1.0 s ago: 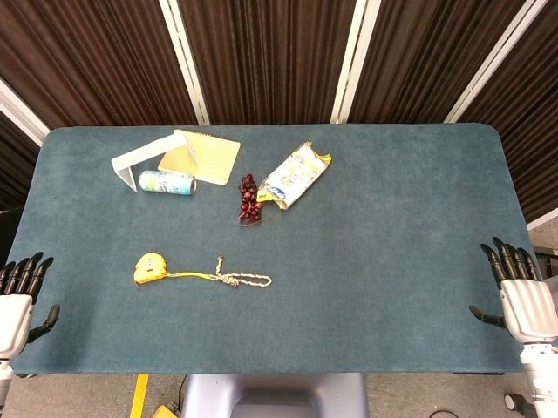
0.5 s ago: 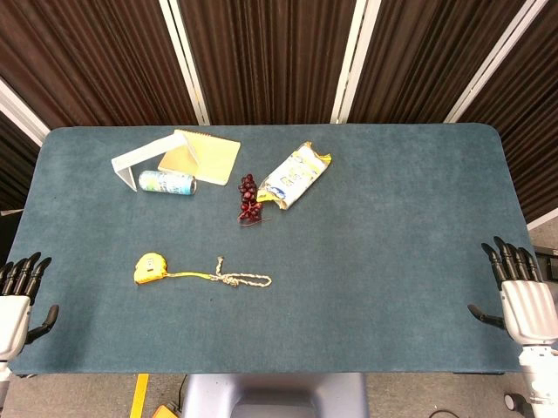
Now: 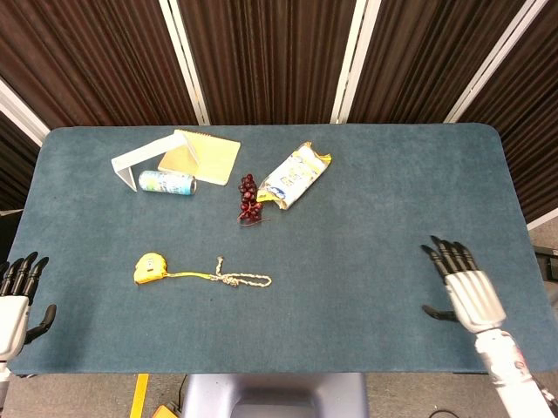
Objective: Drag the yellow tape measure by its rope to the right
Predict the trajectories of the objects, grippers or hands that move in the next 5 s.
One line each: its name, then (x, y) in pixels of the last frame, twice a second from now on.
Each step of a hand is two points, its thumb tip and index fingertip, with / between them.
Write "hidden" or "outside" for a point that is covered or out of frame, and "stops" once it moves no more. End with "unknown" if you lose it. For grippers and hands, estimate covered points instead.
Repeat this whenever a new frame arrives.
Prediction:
yellow tape measure: (151, 268) (151, 268) (151, 268) (151, 268) (151, 268) (151, 268) (151, 268) (151, 268) (201, 271) (280, 260) (330, 256)
knotted beige rope: (237, 278) (237, 278) (237, 278) (237, 278) (237, 278) (235, 277) (236, 278) (239, 275) (285, 253) (365, 235) (418, 233)
left robot hand: (53, 306)/(47, 258) (42, 305)/(34, 257) (51, 307)/(48, 259) (47, 306)/(41, 259) (42, 306)/(34, 258) (38, 305)/(31, 257) (38, 306)/(30, 258) (36, 305)/(26, 257) (39, 305)/(31, 257) (50, 307)/(44, 259) (53, 307)/(47, 259)
right robot hand: (423, 307)/(422, 246) (336, 290)/(330, 259) (285, 273)/(283, 255) (277, 279)/(274, 263) (268, 284)/(267, 270) (262, 285)/(262, 274) (264, 283)/(264, 277) (269, 279)/(269, 273) (320, 251)/(321, 245) (400, 230)/(402, 224) (454, 227)/(457, 222)

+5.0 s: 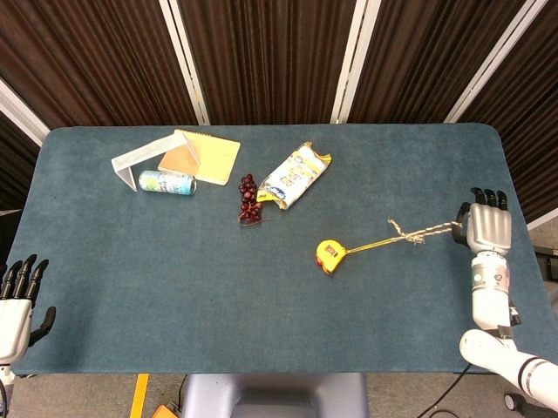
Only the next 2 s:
knotted beige rope: (418, 233) (418, 238) (371, 248) (361, 266) (361, 266)
right robot hand: (454, 227)/(457, 222) (446, 233)/(448, 228) (360, 249)/(360, 243) (384, 268)/(380, 208) (469, 298)/(488, 234)

